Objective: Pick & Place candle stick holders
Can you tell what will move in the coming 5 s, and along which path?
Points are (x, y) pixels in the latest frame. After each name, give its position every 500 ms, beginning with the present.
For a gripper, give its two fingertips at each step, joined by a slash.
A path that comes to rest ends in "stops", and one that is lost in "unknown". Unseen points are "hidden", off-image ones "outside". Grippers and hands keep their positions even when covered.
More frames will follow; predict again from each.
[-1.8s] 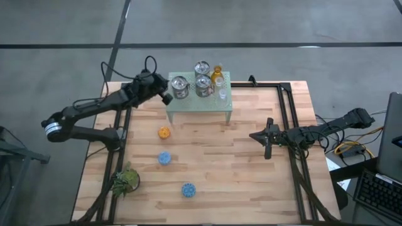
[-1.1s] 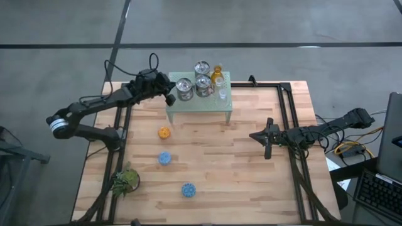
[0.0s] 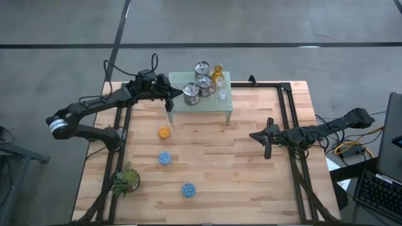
silver metal can: (192, 94) (193, 96) (193, 96) (193, 96) (194, 96) (196, 98) (197, 99) stops
robot's left gripper: (181, 90)/(181, 90) (185, 96)/(185, 96) (181, 94)/(181, 94) (181, 90)/(181, 90) (183, 92)/(183, 92) (186, 93)/(186, 93) (187, 93)/(187, 93) (189, 96)/(189, 96) (183, 109)/(183, 109) (163, 114)/(168, 120) (164, 122)/(171, 130)
robot's right gripper: (249, 135)/(249, 135) (249, 134)/(249, 134) (249, 135)/(249, 135) (249, 134)/(249, 134) (249, 134)/(249, 134) (249, 133)/(249, 133) (249, 133)/(249, 133) (249, 133)/(249, 133) (249, 134)/(249, 133) (249, 136)/(249, 136) (252, 149)/(252, 148)

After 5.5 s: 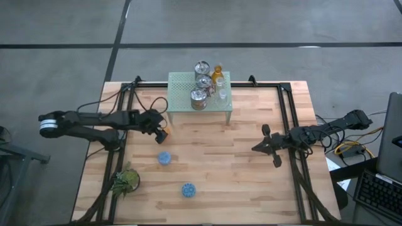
orange candle holder: (164, 133) (164, 133) (164, 133) (167, 129) (171, 109) (175, 90) (177, 78) stops
robot's left gripper: (163, 125)/(169, 133) (164, 128)/(171, 136) (165, 130)/(171, 137) (168, 130)/(173, 136) (170, 100)/(177, 107) (173, 77)/(182, 83) (175, 78)/(183, 84) (174, 77)/(184, 84) (165, 81)/(174, 90) (165, 115)/(168, 129) (166, 141)/(167, 156)

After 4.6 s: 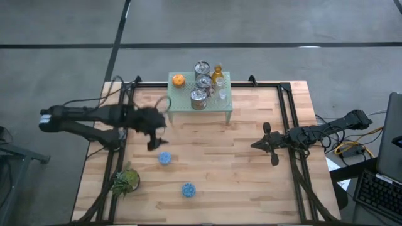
light blue candle holder: (165, 158) (165, 158) (165, 159) (165, 160) (166, 159) (168, 158) (172, 125) (176, 97) (177, 92) stops
robot's left gripper: (167, 124)/(168, 139) (165, 143)/(167, 158) (165, 149)/(167, 163) (167, 152)/(169, 165) (168, 153)/(170, 164) (169, 151)/(171, 162) (174, 119)/(177, 131) (173, 90)/(179, 99) (177, 86)/(182, 95) (175, 82)/(182, 93) (176, 96)/(180, 109)

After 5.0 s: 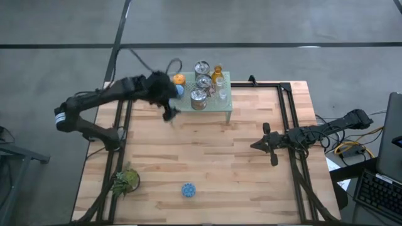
blue patterned candle holder: (188, 190) (188, 190) (188, 190) (188, 190) (187, 189) (180, 166) (176, 120) (177, 108) (178, 106) stops
robot's left gripper: (176, 96)/(180, 109) (191, 151)/(189, 169) (194, 171)/(192, 188) (193, 182)/(191, 198) (193, 183)/(192, 196) (186, 160)/(186, 173) (177, 111)/(183, 121) (177, 96)/(185, 104) (178, 94)/(187, 103) (175, 88)/(183, 97) (177, 110)/(178, 110)

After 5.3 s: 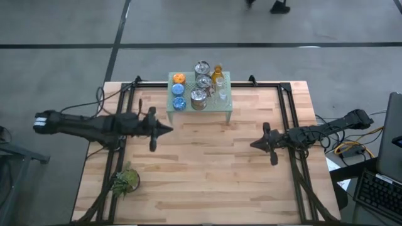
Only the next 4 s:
robot's left gripper: (172, 126)/(172, 126) (159, 131)/(159, 131) stops
robot's right gripper: (250, 146)/(250, 146) (252, 142)/(252, 142) (254, 137)/(254, 136) (251, 139)/(251, 139) stops

